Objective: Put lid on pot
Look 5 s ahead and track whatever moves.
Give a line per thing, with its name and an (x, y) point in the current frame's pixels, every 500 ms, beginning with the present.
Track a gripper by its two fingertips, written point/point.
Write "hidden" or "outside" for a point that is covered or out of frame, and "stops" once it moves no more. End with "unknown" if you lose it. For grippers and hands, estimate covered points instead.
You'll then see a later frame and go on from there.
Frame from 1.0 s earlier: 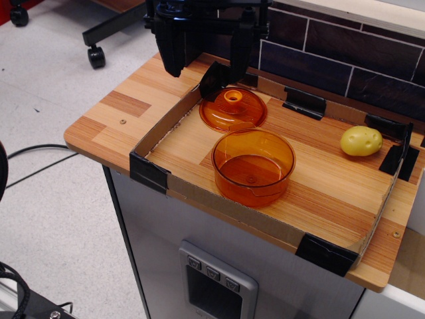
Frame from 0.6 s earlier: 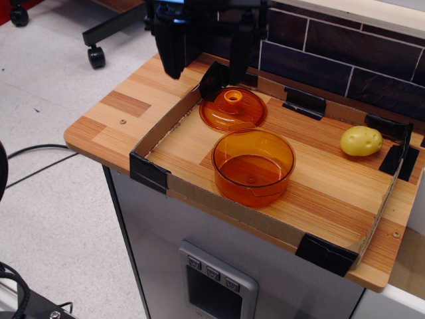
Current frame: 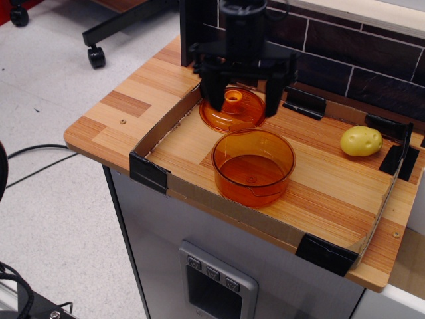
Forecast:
orange transparent lid: (233, 110) (233, 110) (233, 110) (233, 110) (233, 110) (236, 110) (244, 109) (258, 105) (272, 101) (269, 118) (266, 135)
black robot gripper: (217, 110)/(270, 116) (227, 99)/(275, 103) (218, 98)/(264, 102) (211, 104)/(255, 108) (217, 107)/(257, 112) (223, 108)/(252, 110) (231, 106)/(255, 108) (243, 101)/(269, 103) (255, 95)/(284, 99) (252, 113)/(279, 118) (248, 130)/(275, 136)

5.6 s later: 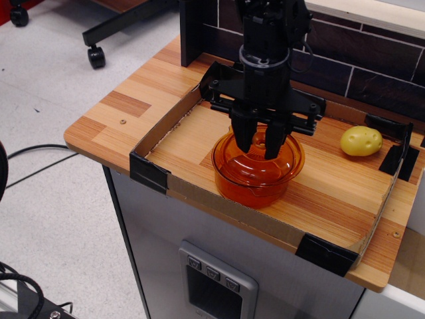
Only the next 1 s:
orange transparent lid: (262, 156) (254, 157) (250, 158)
black robot gripper: (244, 152)/(270, 158) (231, 150)/(270, 161) (222, 149)/(270, 163)

